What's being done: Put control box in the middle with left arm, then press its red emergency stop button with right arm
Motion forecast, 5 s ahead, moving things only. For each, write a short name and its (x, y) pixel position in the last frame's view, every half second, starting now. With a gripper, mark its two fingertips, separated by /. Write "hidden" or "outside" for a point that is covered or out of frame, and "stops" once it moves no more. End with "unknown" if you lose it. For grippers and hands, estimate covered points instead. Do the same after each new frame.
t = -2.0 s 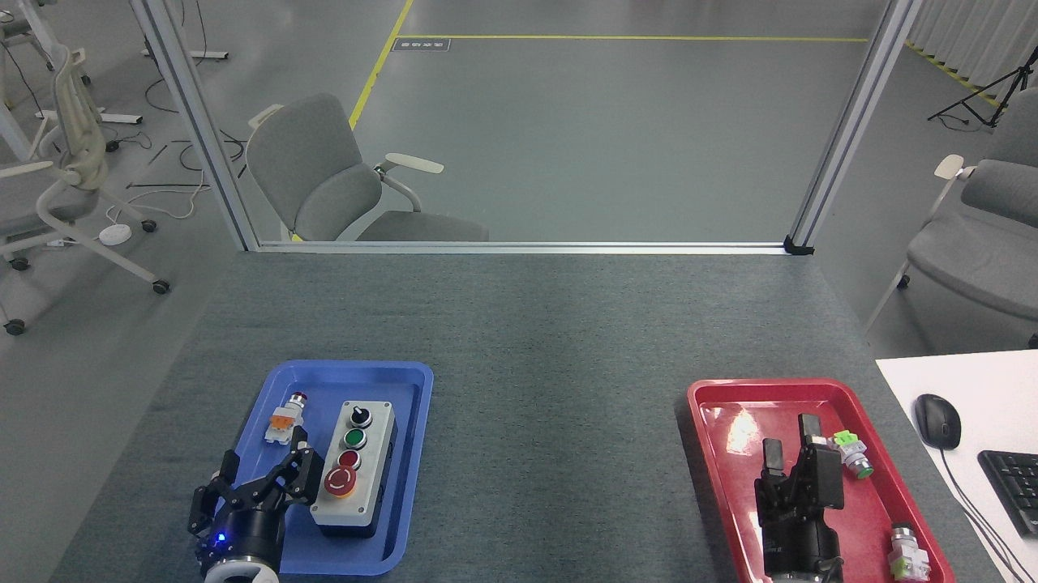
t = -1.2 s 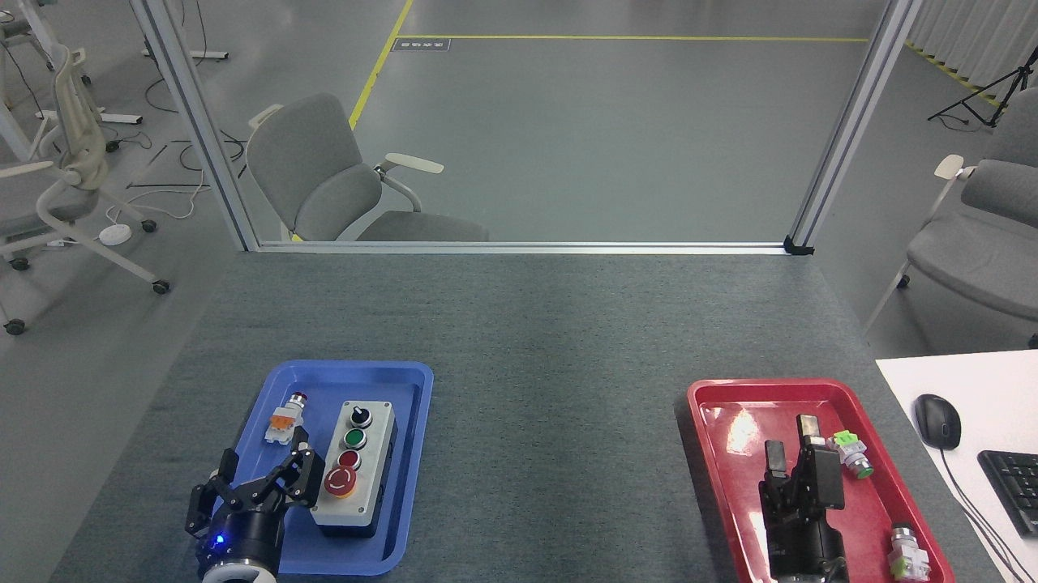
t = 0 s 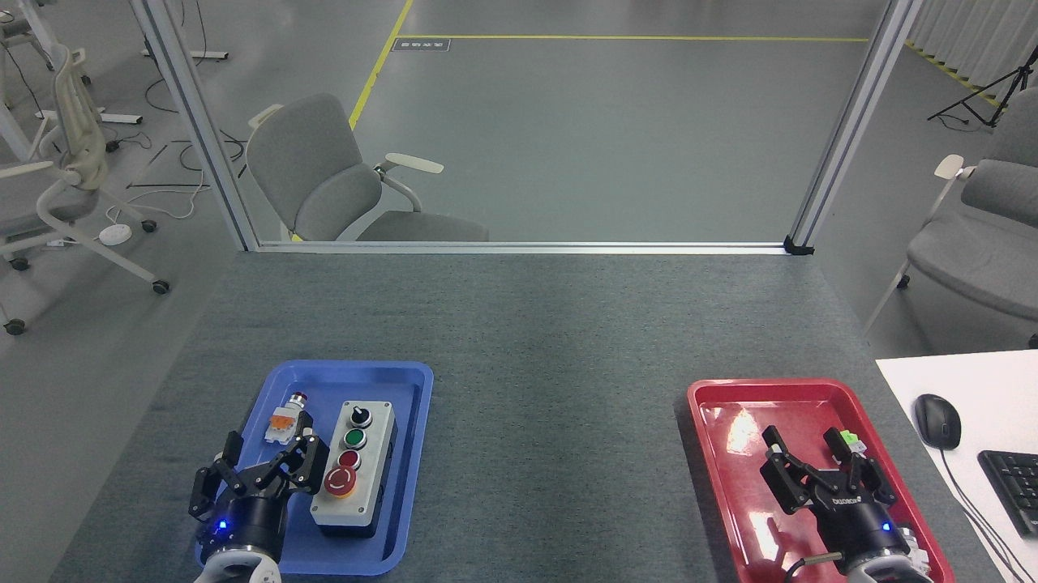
robot's left gripper: (235, 436)/(298, 416) (233, 449)/(299, 437) (262, 490)/(332, 499) (342, 502)/(410, 517) (328, 495)/(396, 502) (309, 494)/(377, 496) (320, 488)/(385, 490) (307, 485)/(372, 485) (289, 484)/(356, 482) (291, 484)/(358, 482) (302, 495)/(368, 494)
robot's right gripper: (825, 430)/(770, 430) (819, 447)/(759, 441) (815, 409)/(749, 408) (805, 427)/(737, 430) (795, 433)/(725, 432) (801, 439)/(732, 437) (802, 436)/(734, 436) (795, 423)/(727, 426) stops

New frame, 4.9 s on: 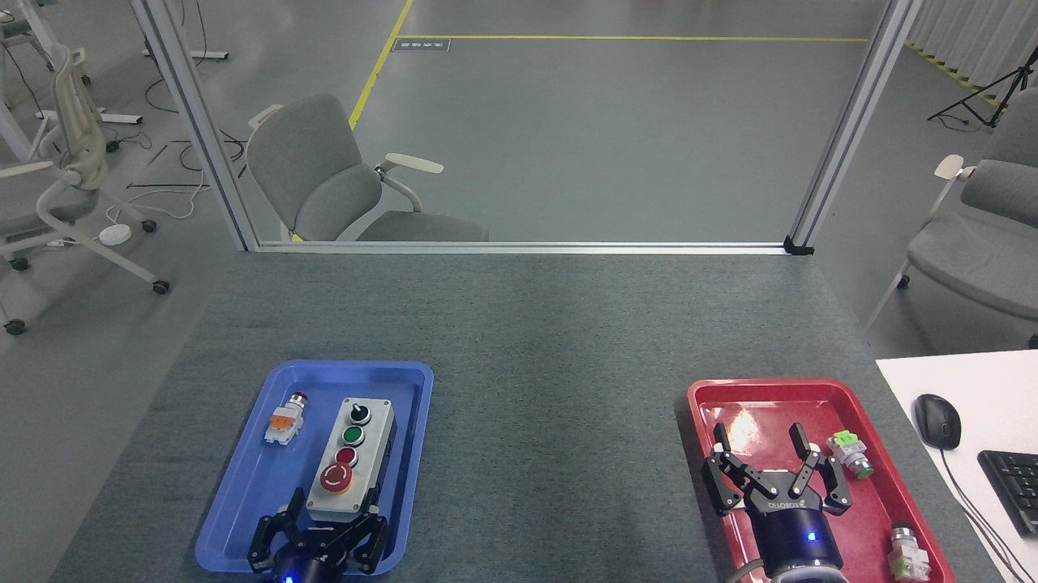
grey control box with buttons: (352, 463) (352, 463) (352, 454) (354, 434) (389, 417) (516, 426) (599, 445) (600, 452) (586, 449) (581, 446) (575, 456)
robot's left gripper: (300, 492)/(366, 490) (312, 489)/(375, 487) (323, 474)/(361, 474) (355, 465)/(355, 465) (357, 424)/(357, 424) (513, 437)/(513, 437) (601, 459)/(601, 459) (580, 460)/(580, 460) (560, 450)/(582, 468) (542, 443)/(585, 475) (532, 442)/(584, 480)
robot's right gripper: (789, 426)/(720, 427) (786, 427)/(718, 428) (781, 434)/(712, 437) (774, 434)/(704, 438) (778, 434)/(708, 438) (777, 439)/(708, 442) (778, 440)/(709, 444) (778, 444)/(709, 448) (774, 443)/(705, 447) (762, 441)/(695, 447) (755, 440)/(688, 446)

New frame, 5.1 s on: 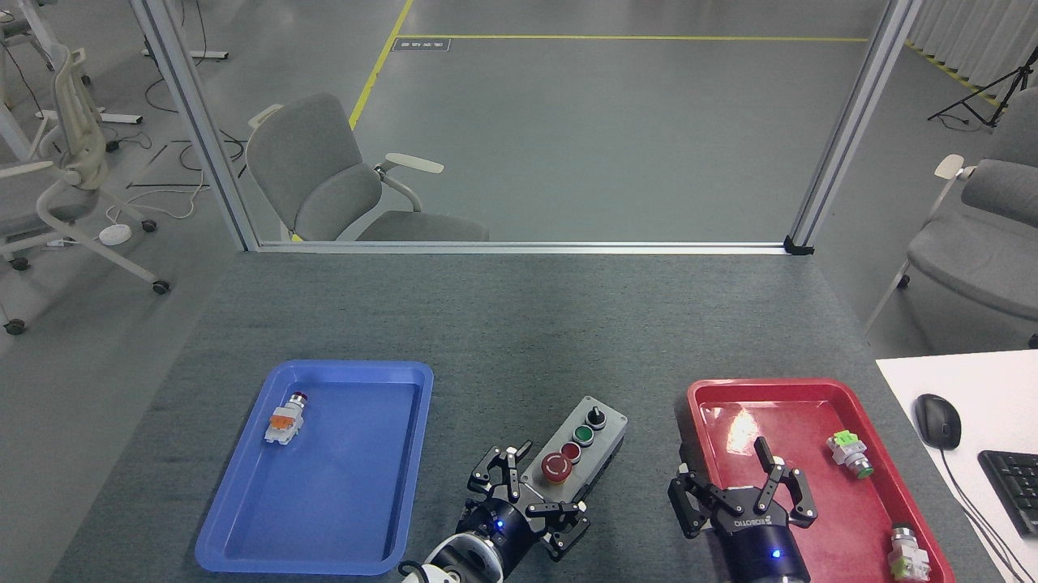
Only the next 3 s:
robot's left gripper: (531, 443)/(583, 481) (517, 459)/(569, 499) (416, 458)/(468, 496) (275, 407)/(335, 419) (264, 405)/(326, 407) stops
robot's right gripper: (753, 439)/(686, 446) (689, 437)/(664, 441) (602, 440)/(602, 440) (563, 451)/(563, 451) (555, 464)/(555, 464) (554, 459)/(554, 459) (665, 427)/(604, 438)

